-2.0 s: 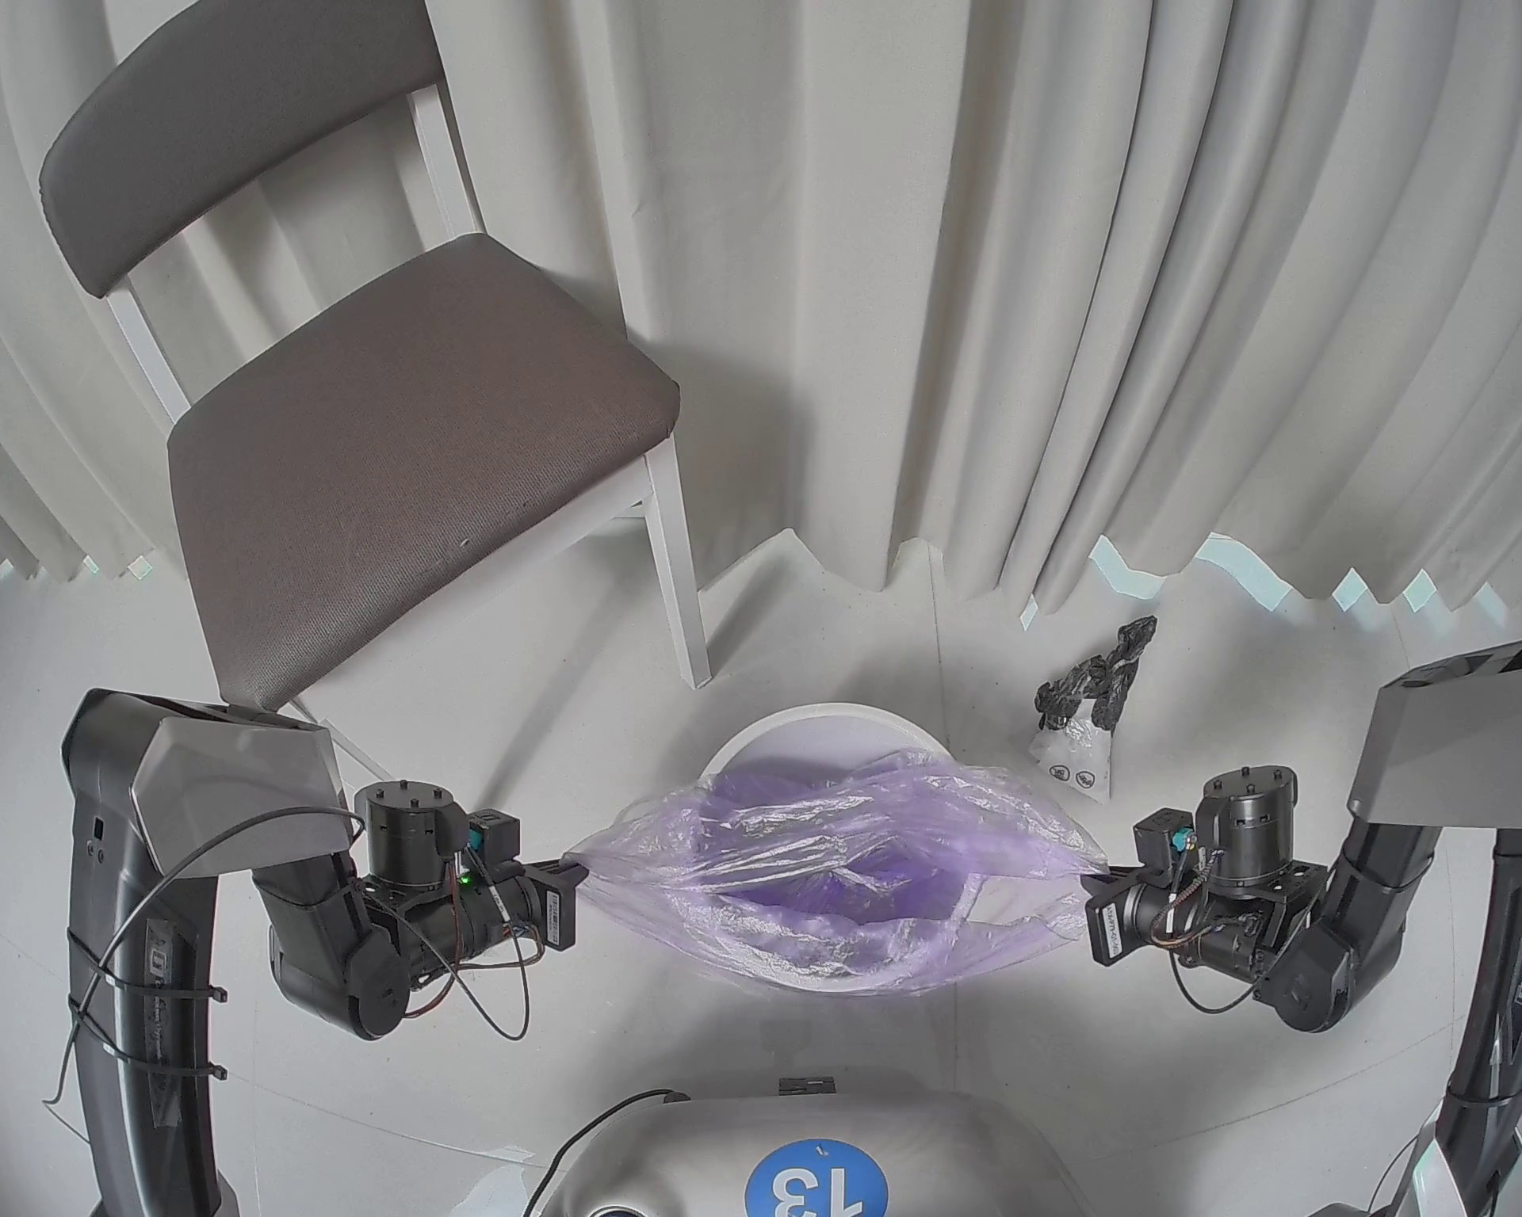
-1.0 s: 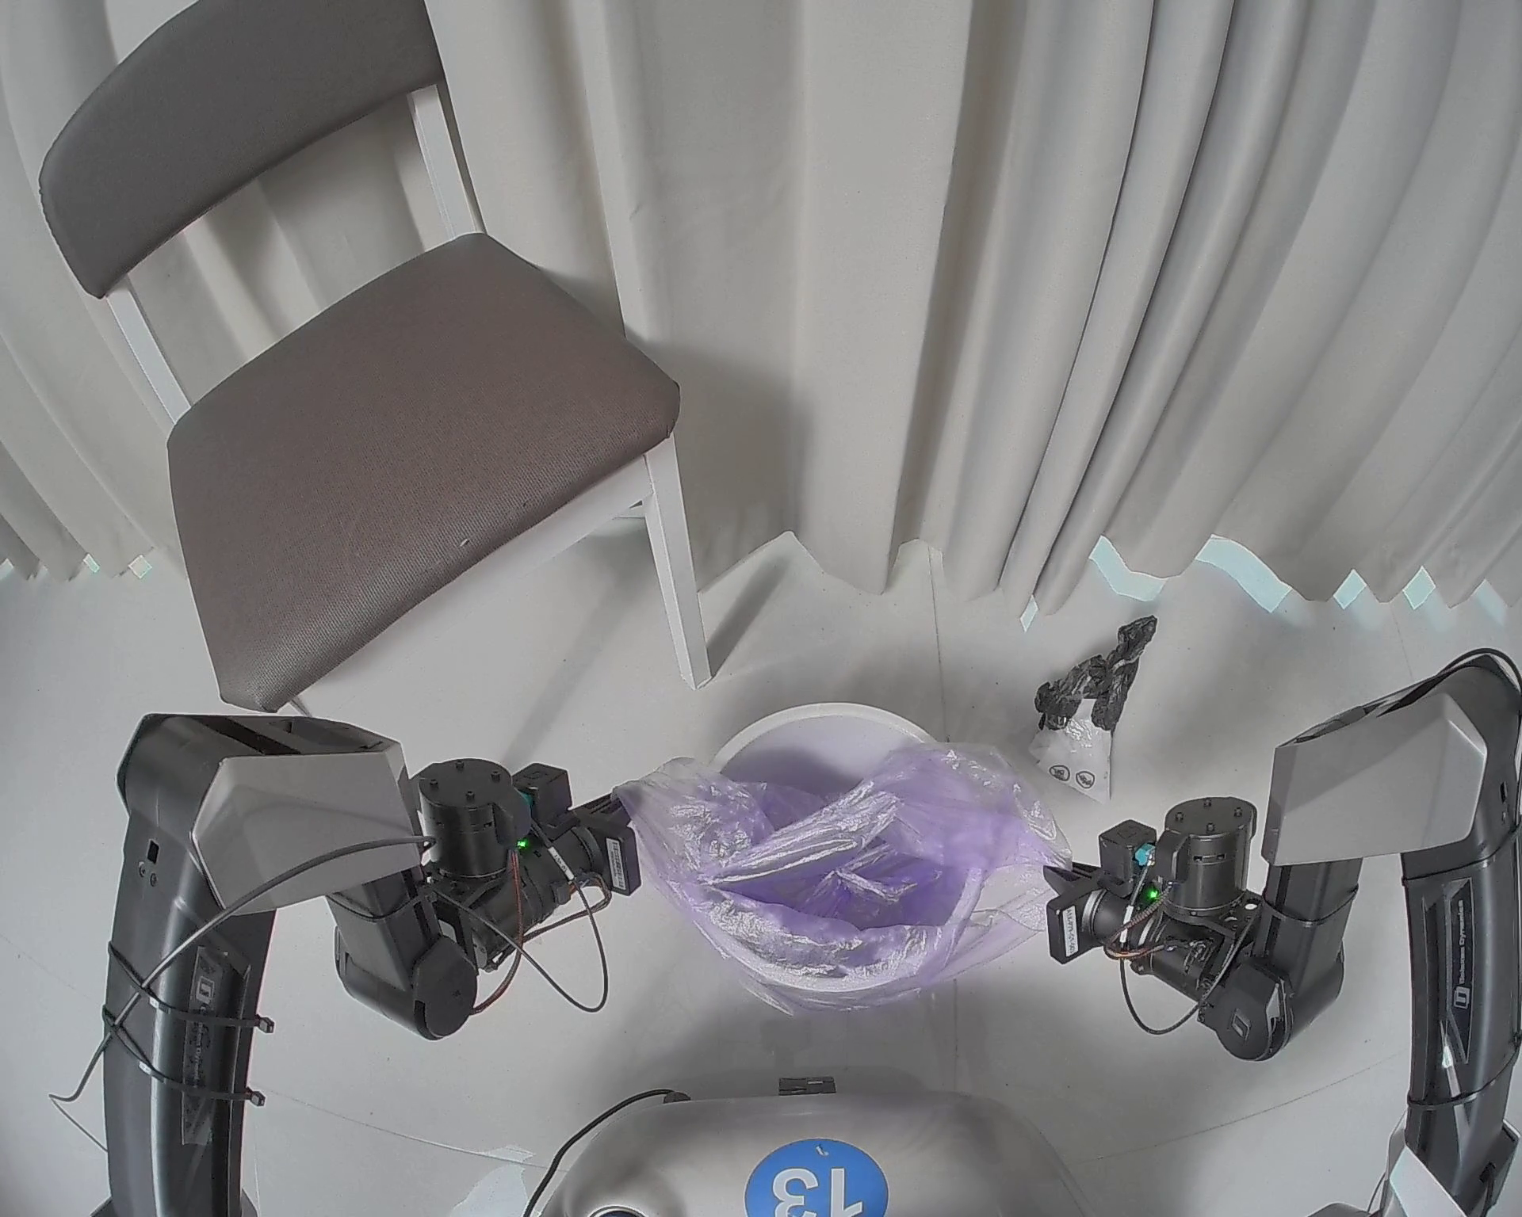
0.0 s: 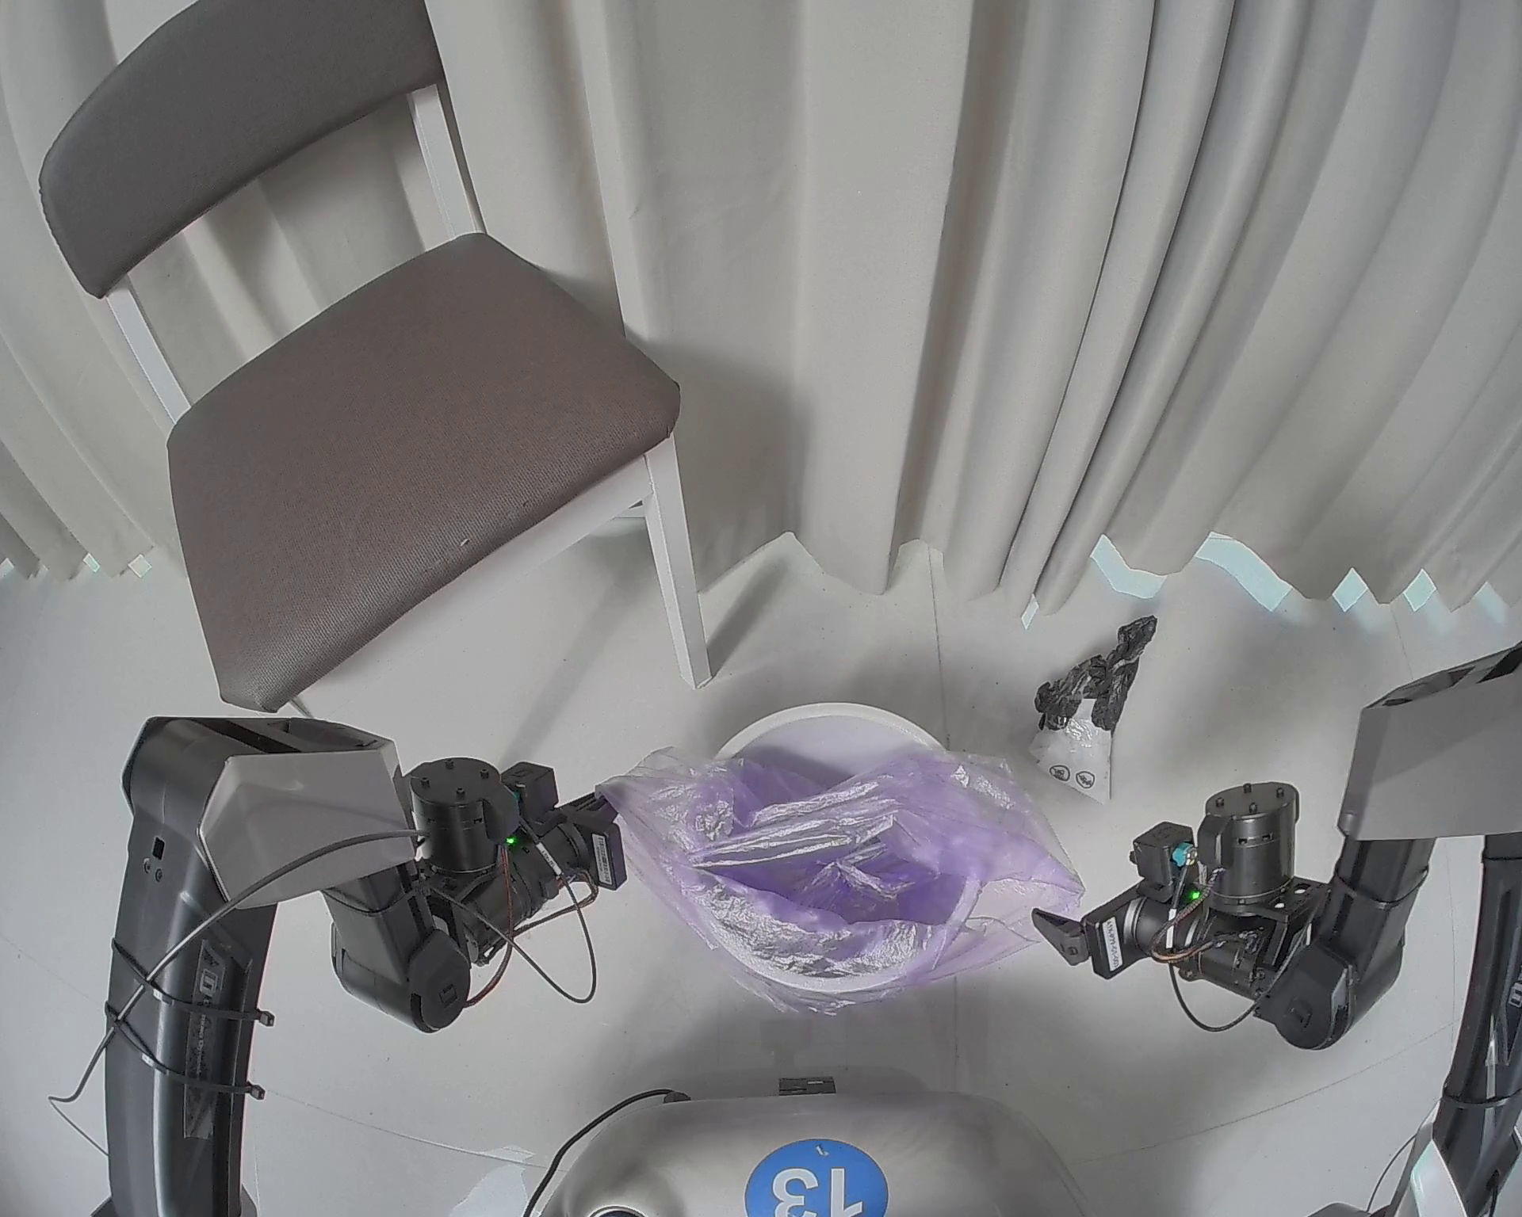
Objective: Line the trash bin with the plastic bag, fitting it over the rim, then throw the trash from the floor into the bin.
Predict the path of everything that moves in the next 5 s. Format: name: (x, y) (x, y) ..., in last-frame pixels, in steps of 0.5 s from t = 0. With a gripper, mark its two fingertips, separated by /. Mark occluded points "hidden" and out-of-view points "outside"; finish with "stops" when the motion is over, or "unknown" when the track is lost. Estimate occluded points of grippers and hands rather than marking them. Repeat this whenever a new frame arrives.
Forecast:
purple plastic bag: (840, 872) (842, 876) (843, 881) (837, 880) (835, 880) (835, 877) (835, 861) (836, 831) stops
robot's left gripper: (621, 800)/(626, 801) (625, 803)/(629, 805) (580, 795)/(673, 822) (579, 815)/(661, 852) (566, 825)/(639, 872) (562, 827)/(632, 880) (564, 826)/(633, 879) (567, 830)/(636, 884) (567, 835)/(636, 889) (566, 835)/(634, 888) (570, 807)/(647, 860)
robot's right gripper: (1043, 912)/(1136, 858) (996, 791)/(1097, 730) (883, 799)/(975, 699) (876, 880)/(934, 761) (879, 881)/(935, 770) (885, 842)/(914, 787) (917, 723)/(921, 718) (917, 654)/(921, 649) (907, 611)/(911, 608) (896, 608)/(901, 604) (848, 684)/(941, 607)

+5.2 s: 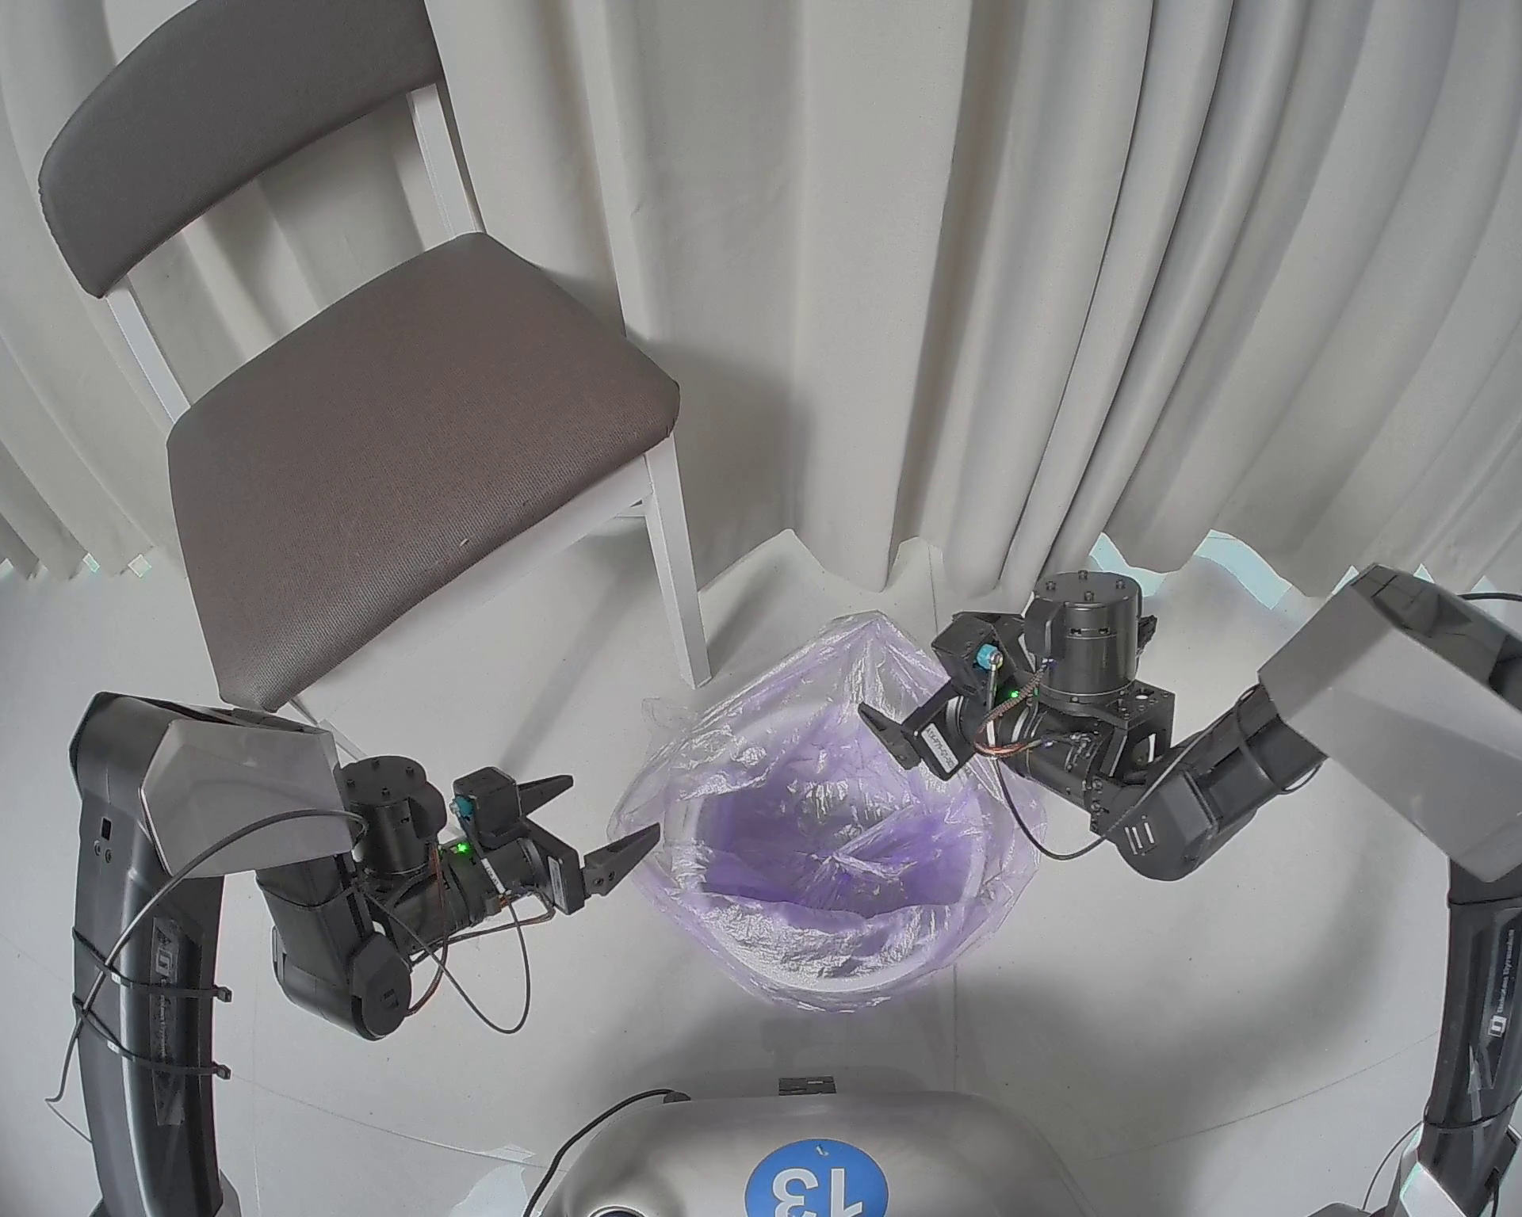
purple plastic bag: (832, 822) (832, 822) (832, 822) (834, 821) (832, 821) (830, 825) (830, 838) (830, 857) stops
robot's left gripper: (579, 782)/(663, 832) (635, 737)/(734, 781) (675, 685)/(776, 726) (689, 682)/(788, 724) (669, 666)/(765, 706) (639, 673)/(732, 711) (639, 700)/(729, 742) (626, 722)/(714, 768) (601, 679)/(692, 722) (568, 690)/(667, 732) (552, 803)/(645, 855)
robot's right gripper: (871, 718)/(962, 634) (902, 731)/(1000, 653) (904, 716)/(1001, 650) (934, 702)/(1029, 643) (930, 679)/(1025, 623) (924, 671)/(1016, 619) (933, 689)/(1023, 642) (923, 721)/(1010, 676) (930, 690)/(1023, 642) (947, 721)/(1042, 671) (1005, 797)/(1097, 745)

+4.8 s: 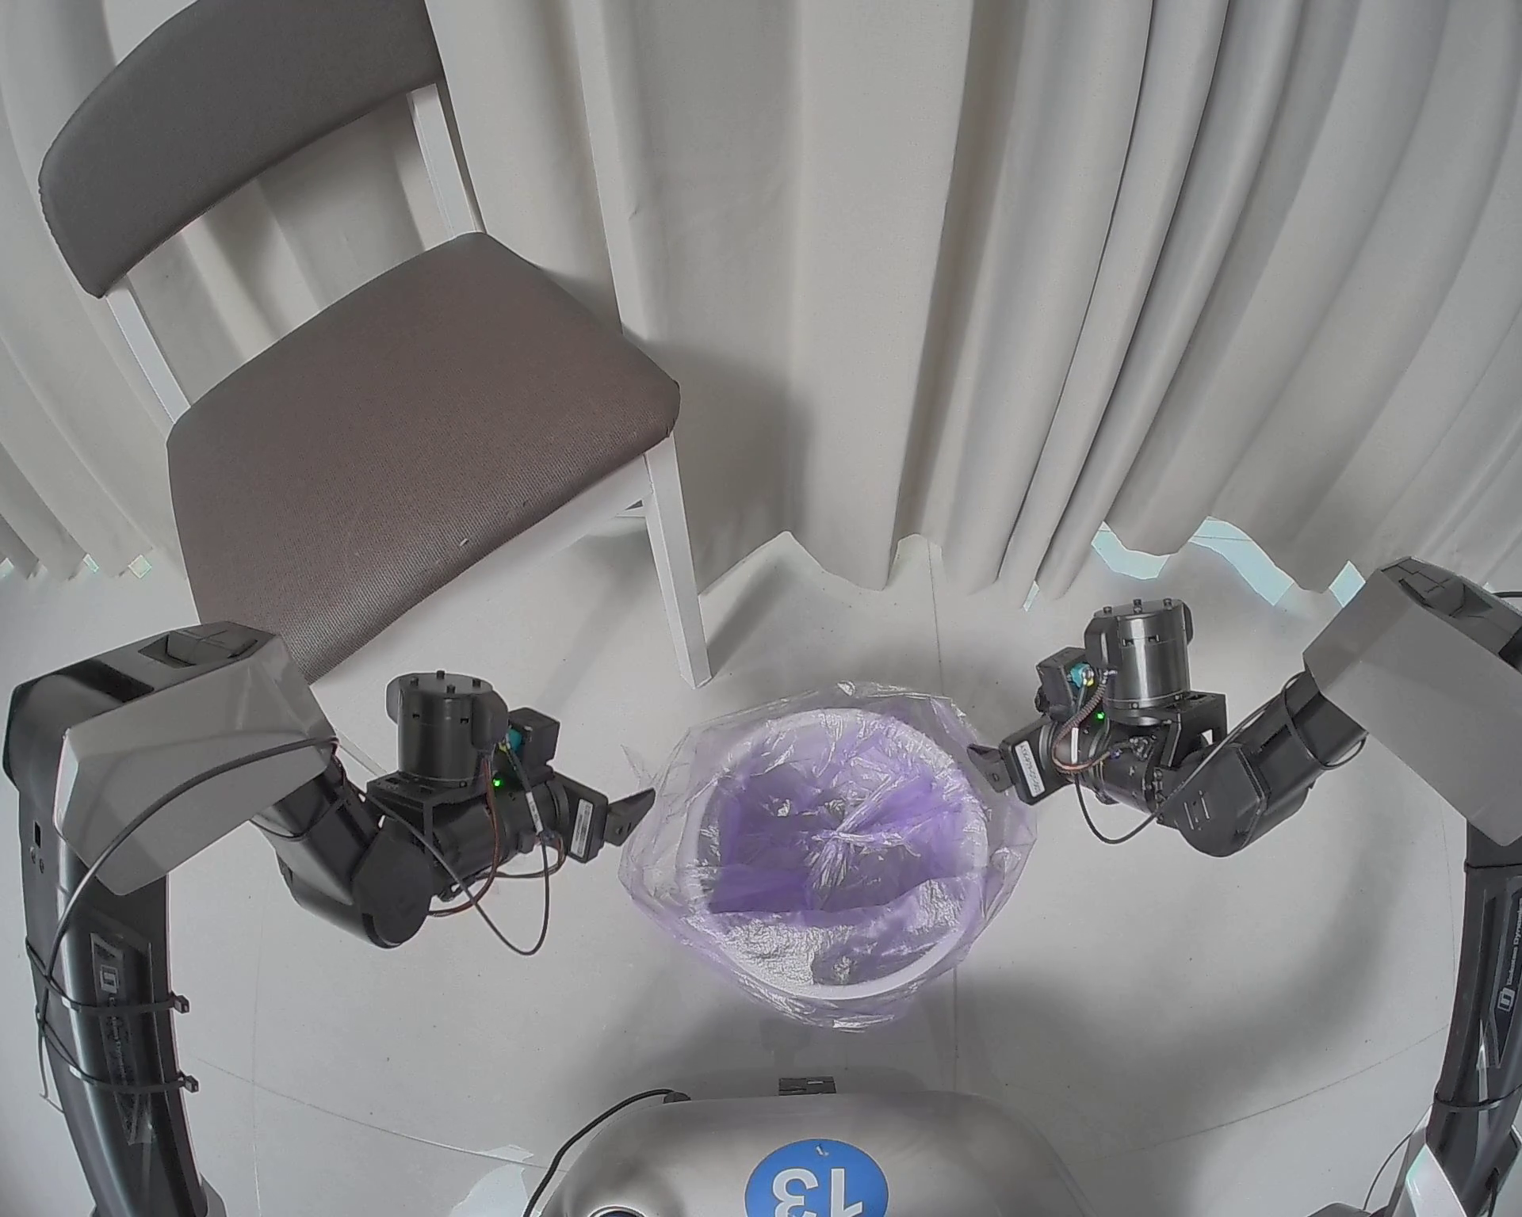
robot's left gripper: (552, 768)/(647, 817) (567, 835)/(657, 888) (594, 813)/(677, 866) (601, 796)/(680, 847) (606, 788)/(684, 838) (583, 802)/(664, 853) (546, 796)/(637, 840) (520, 789)/(618, 835) (513, 810)/(611, 849) (513, 813)/(611, 852) (518, 827)/(615, 866)
robot's right gripper: (981, 760)/(1075, 709) (1019, 815)/(1110, 763) (1007, 819)/(1097, 772) (984, 828)/(1069, 783) (979, 840)/(1059, 799) (1016, 832)/(1097, 786) (990, 818)/(1082, 744) (905, 968)/(953, 837) (855, 975)/(893, 860) (860, 966)/(886, 884) (878, 952)/(879, 947)

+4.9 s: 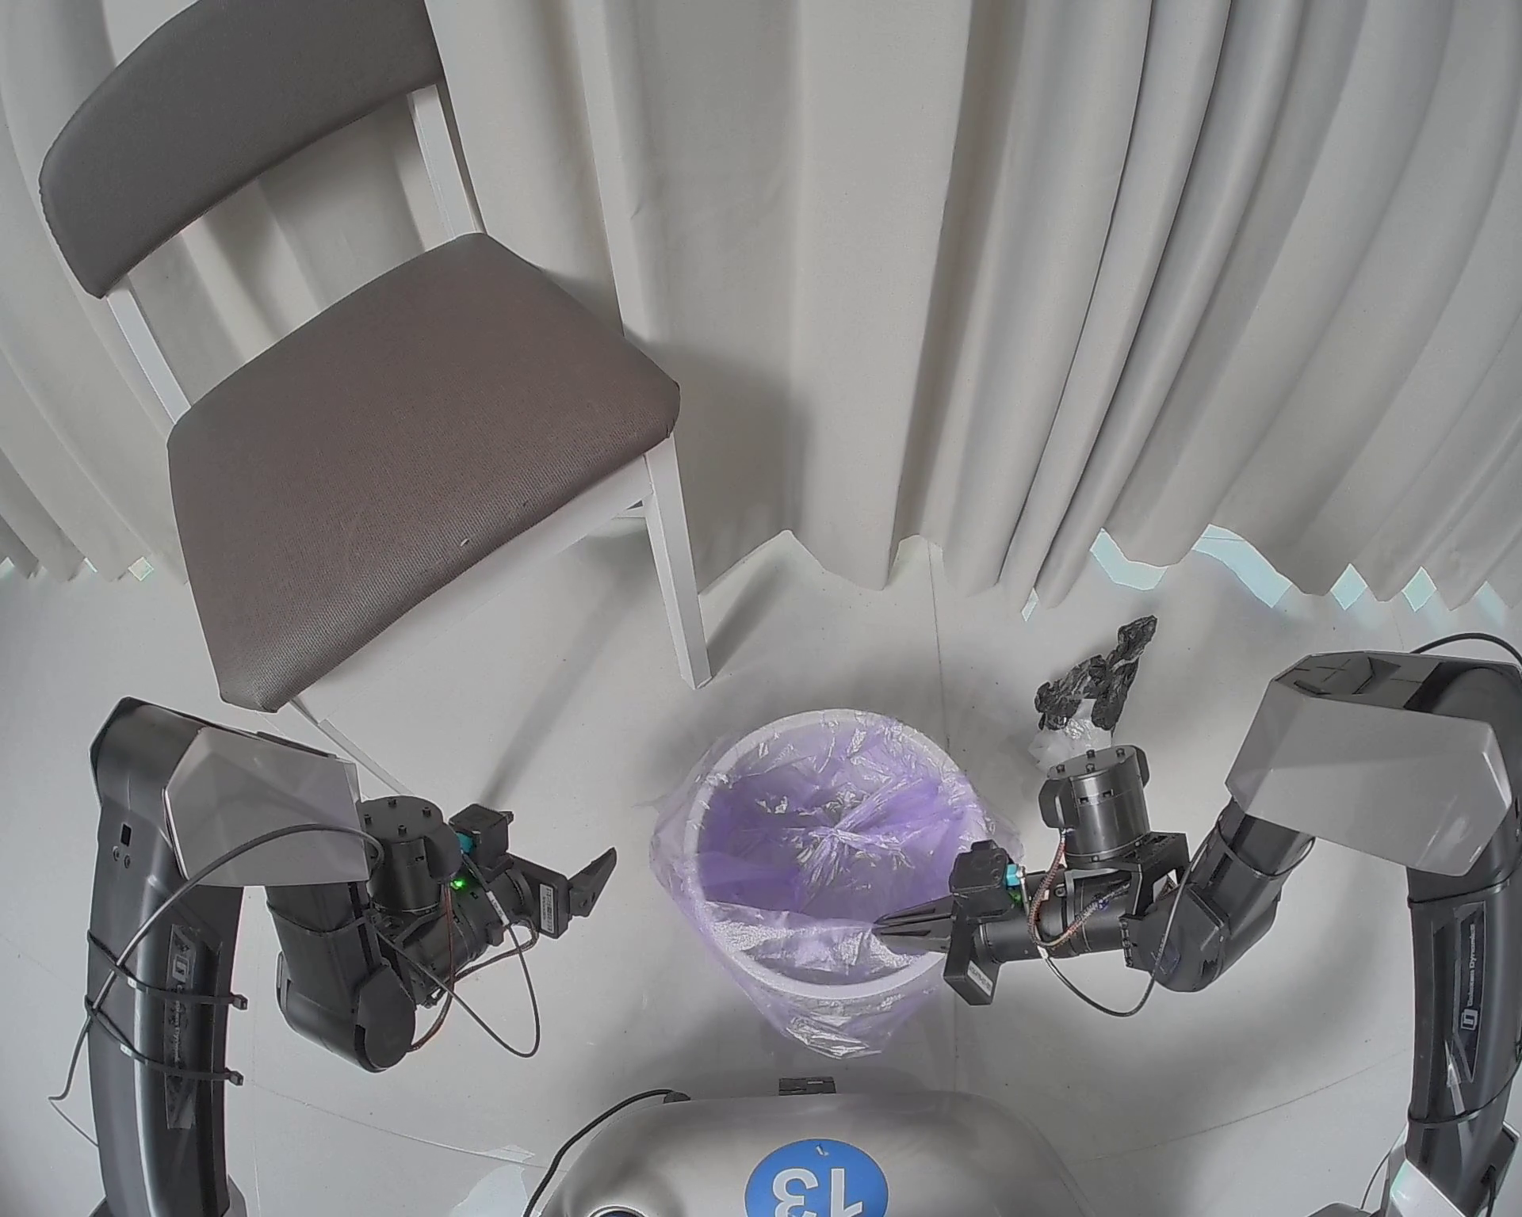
purple plastic bag: (832, 872) (823, 884) (816, 884) (818, 858) (830, 835) (840, 817) stops
white round trash bin: (832, 856) (832, 856) (832, 856) (839, 830) (846, 810) (851, 796) stops
robot's right gripper: (878, 941)/(879, 936) (854, 1009)/(855, 1003) (852, 1025)/(853, 1020) (890, 966)/(892, 962) (939, 904)/(941, 899) (971, 875)/(974, 871) (970, 867)/(974, 860) (958, 922)/(1016, 835) (1003, 869)/(1064, 783) (980, 840)/(1041, 762) (971, 834)/(1032, 758)

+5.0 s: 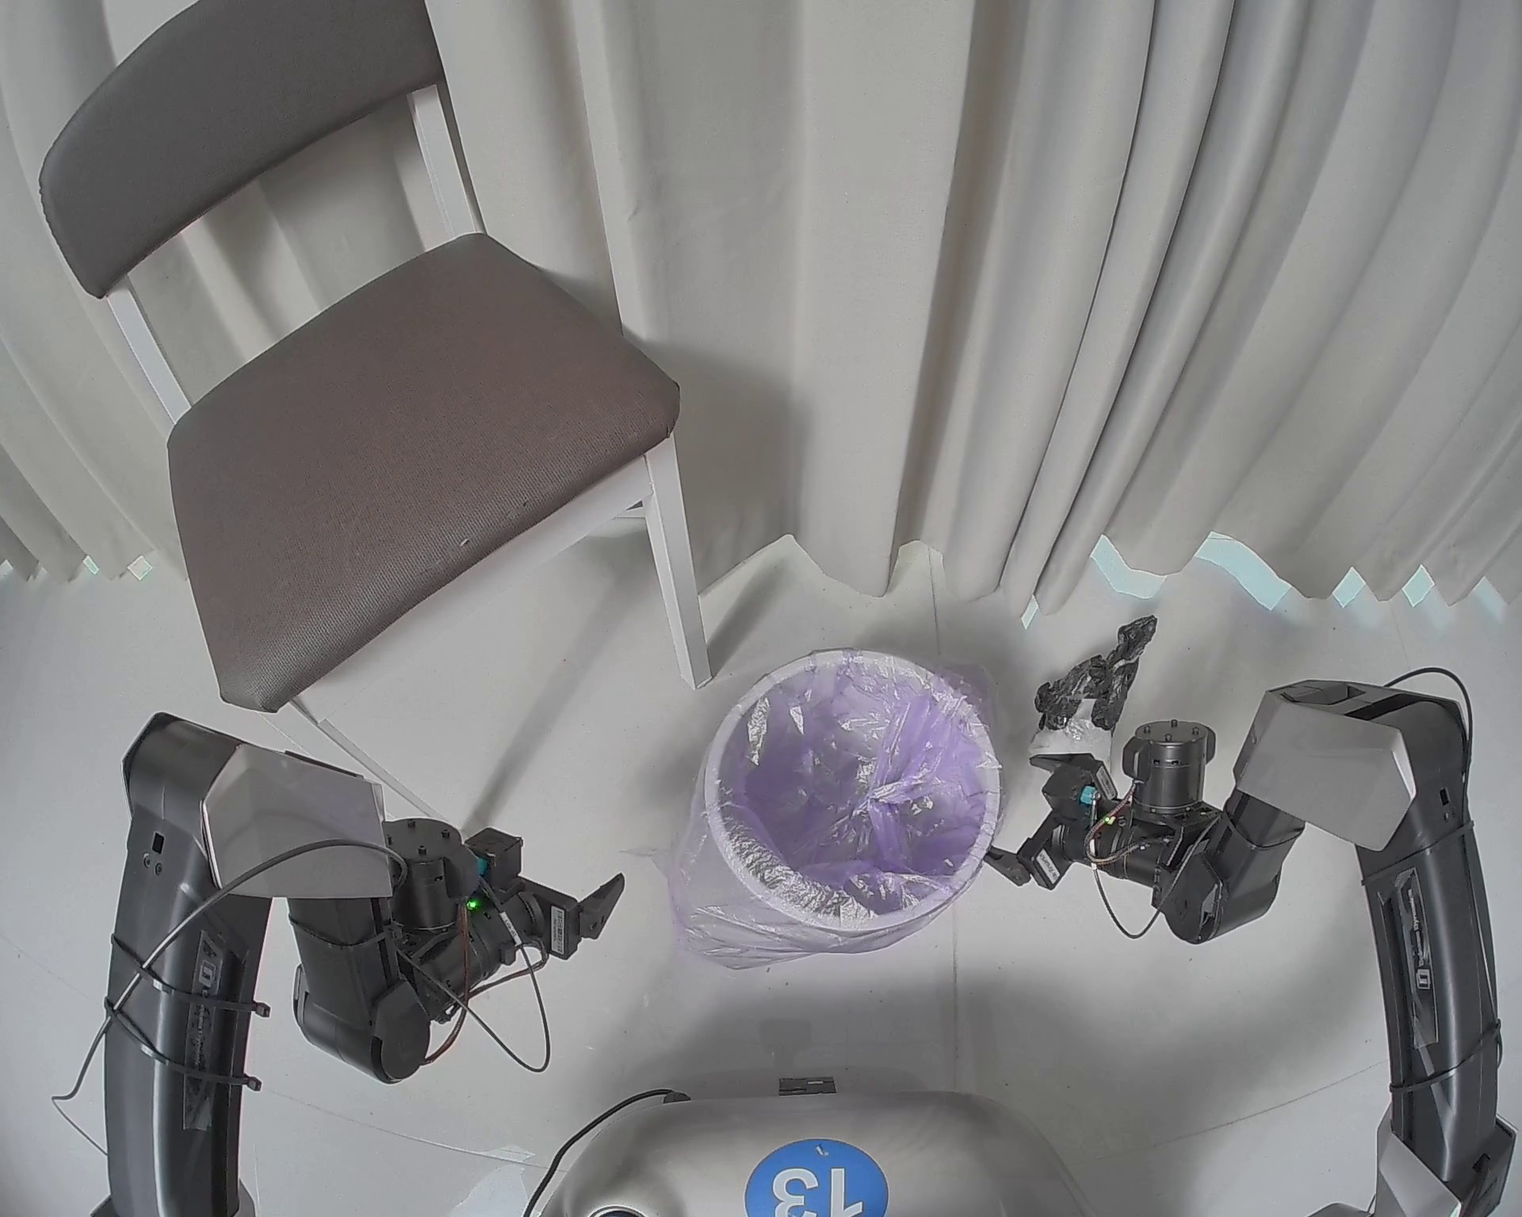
robot's left gripper: (526, 850)/(621, 889) (532, 858)/(627, 898) (529, 859)/(624, 898) (535, 842)/(631, 880) (563, 746)/(670, 793) (555, 677)/(685, 730) (528, 734)/(674, 798) (595, 908)/(711, 996) (674, 899)/(766, 981) (691, 868)/(769, 944) (708, 886)/(712, 889)
robot's right gripper: (971, 834)/(1032, 758) (986, 808)/(1062, 747) (1014, 842)/(1091, 790) (1061, 835)/(1139, 797) (1091, 746)/(1173, 737) (1173, 702)/(1260, 688) (1214, 594)/(1301, 590) (1183, 584)/(1265, 589) (1178, 599)/(1260, 604) stops

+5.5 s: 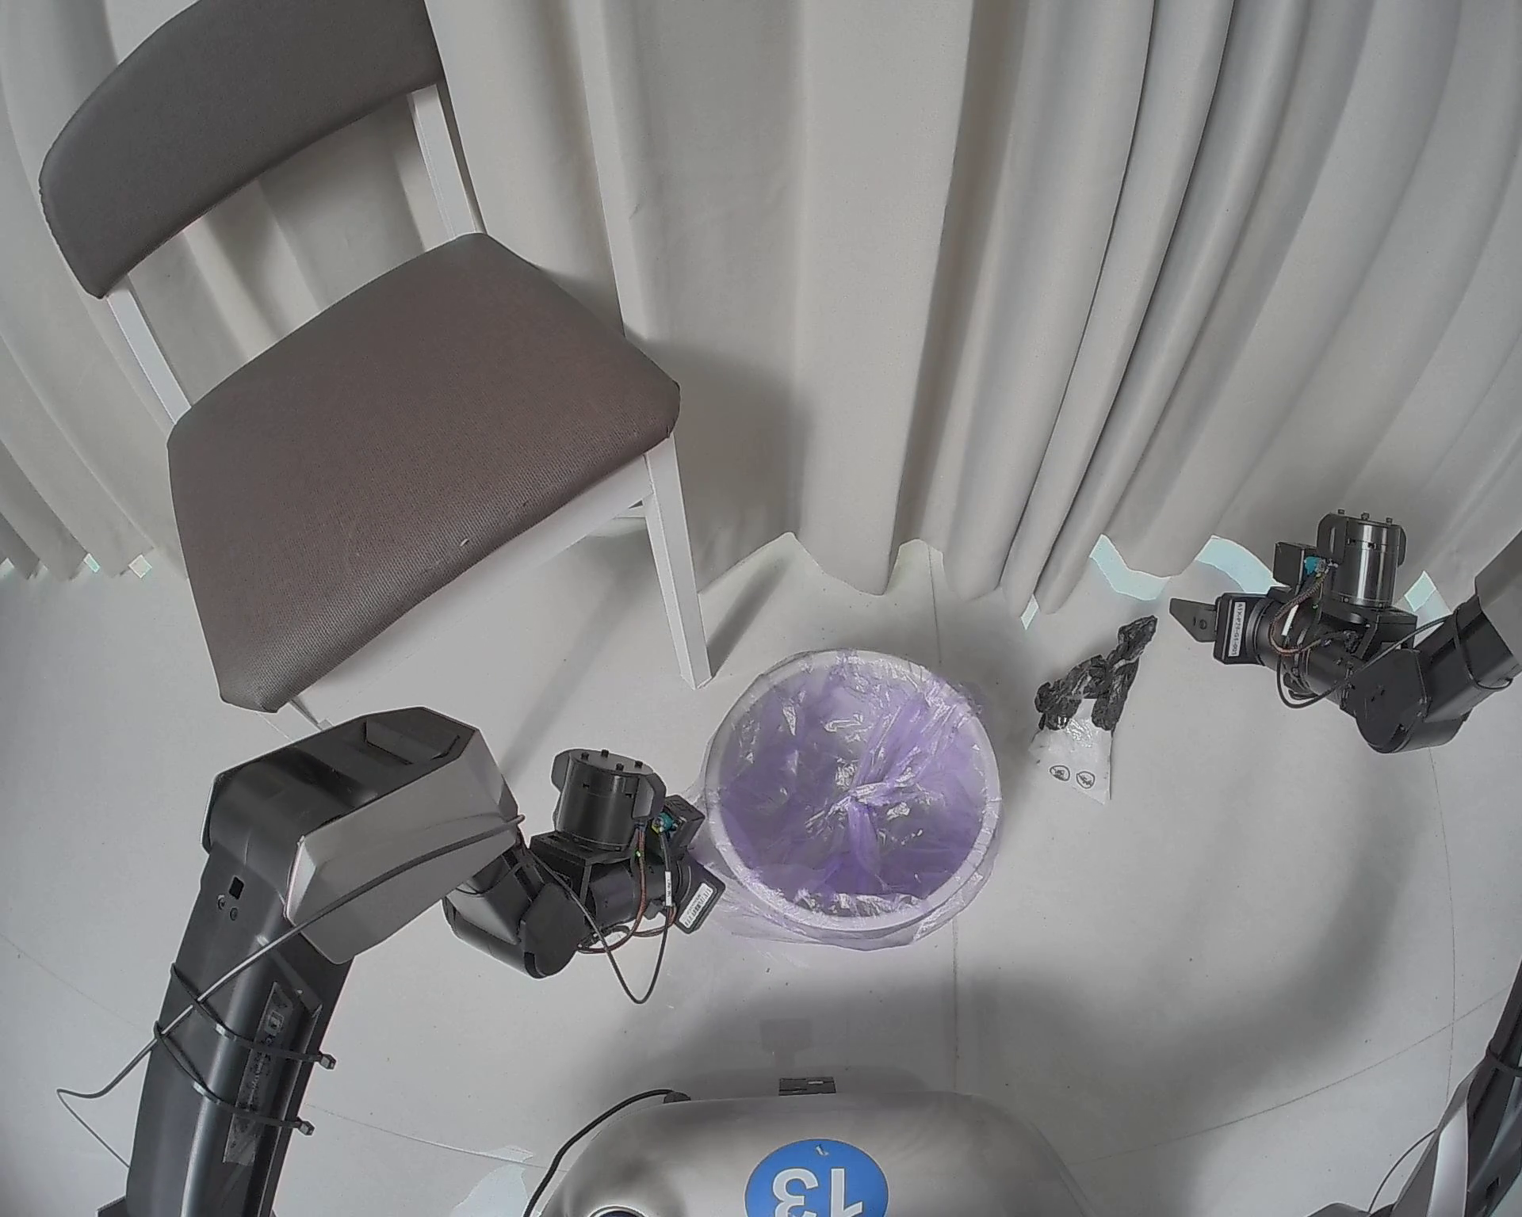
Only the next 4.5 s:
robot's left gripper: (704, 855)/(709, 859) (641, 833)/(721, 898) (605, 830)/(691, 900) (581, 747)/(686, 824) (541, 612)/(667, 689) (497, 457)/(642, 518) (351, 433)/(492, 484) (326, 457)/(461, 534) (240, 512)/(363, 592) (214, 471)/(339, 544)
robot's right gripper: (1180, 607)/(1261, 611) (1177, 615)/(1259, 618) (1175, 634)/(1257, 629) (1183, 652)/(1267, 637) (1207, 609)/(1291, 598) (1184, 612)/(1268, 607) (1172, 601)/(1260, 597) (1155, 609)/(1250, 590) (1133, 673)/(1224, 653) (1105, 667)/(1191, 674)

